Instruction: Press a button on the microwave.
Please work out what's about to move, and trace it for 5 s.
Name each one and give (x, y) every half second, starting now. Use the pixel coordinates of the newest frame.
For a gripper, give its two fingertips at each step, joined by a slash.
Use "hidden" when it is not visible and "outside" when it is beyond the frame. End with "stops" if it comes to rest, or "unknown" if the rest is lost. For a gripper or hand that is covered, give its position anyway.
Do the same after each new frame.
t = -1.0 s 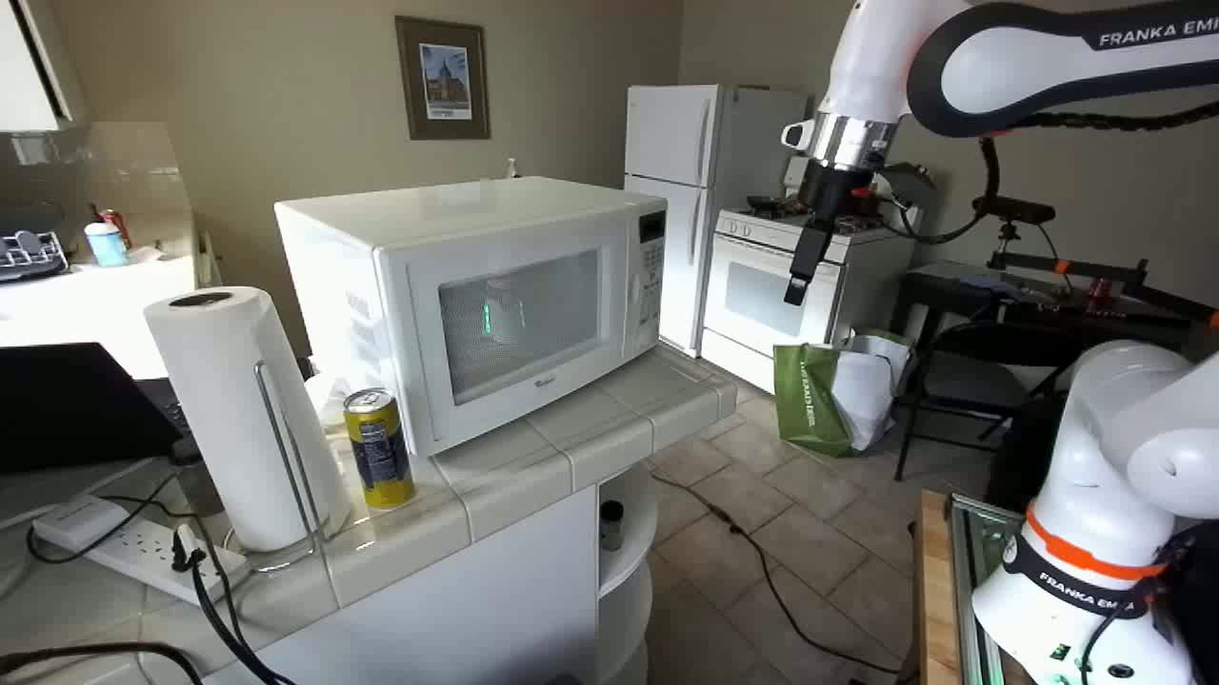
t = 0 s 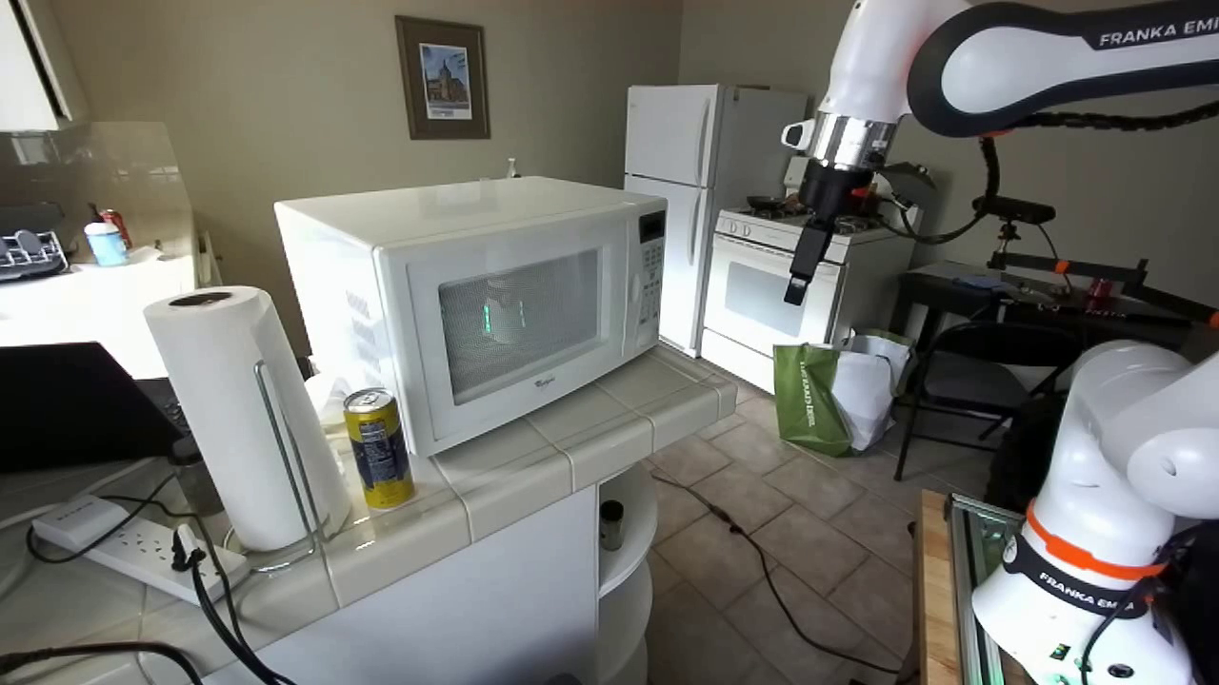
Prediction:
gripper: (801, 282)/(792, 303) (754, 284)/(727, 298) (721, 303)/(697, 309) (707, 294)/(703, 296) (690, 289)/(690, 290) (673, 297)/(673, 297) (664, 298)/(664, 298) (656, 298)/(656, 298) stops

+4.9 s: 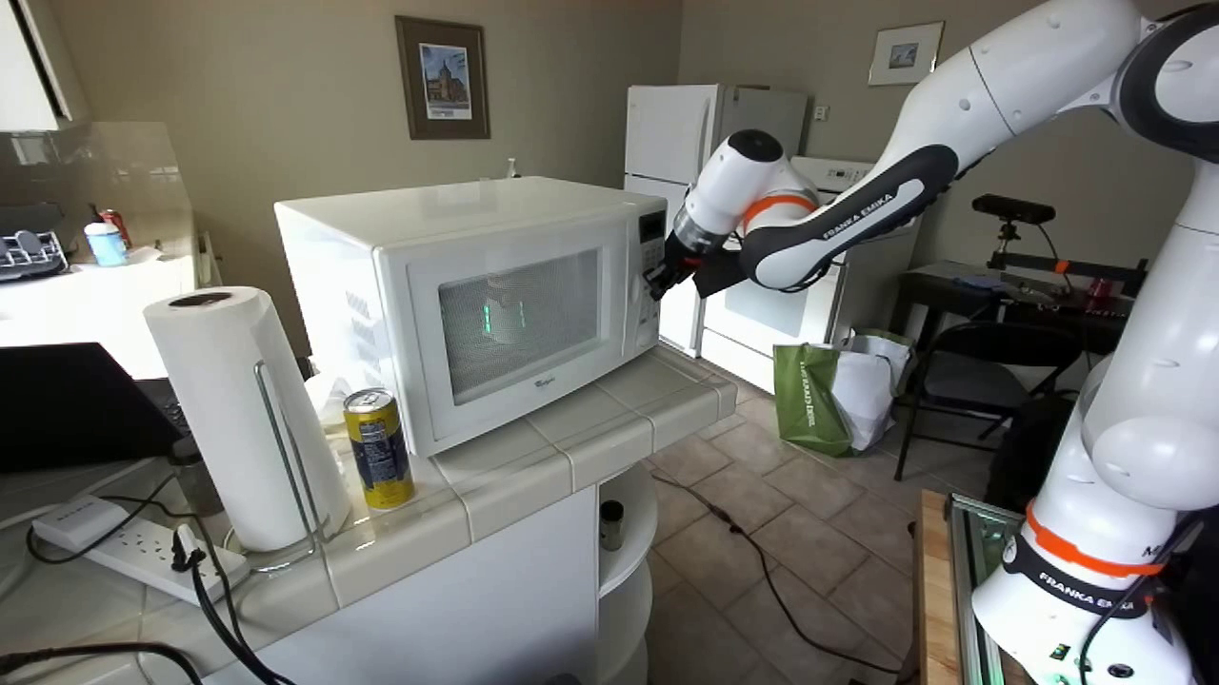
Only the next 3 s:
gripper: (654, 297)/(653, 297) (653, 297)/(652, 297) (652, 297)/(652, 297) (653, 303)/(653, 303) (694, 344)/(691, 345) (776, 275)/(749, 280) (791, 228)/(753, 231)

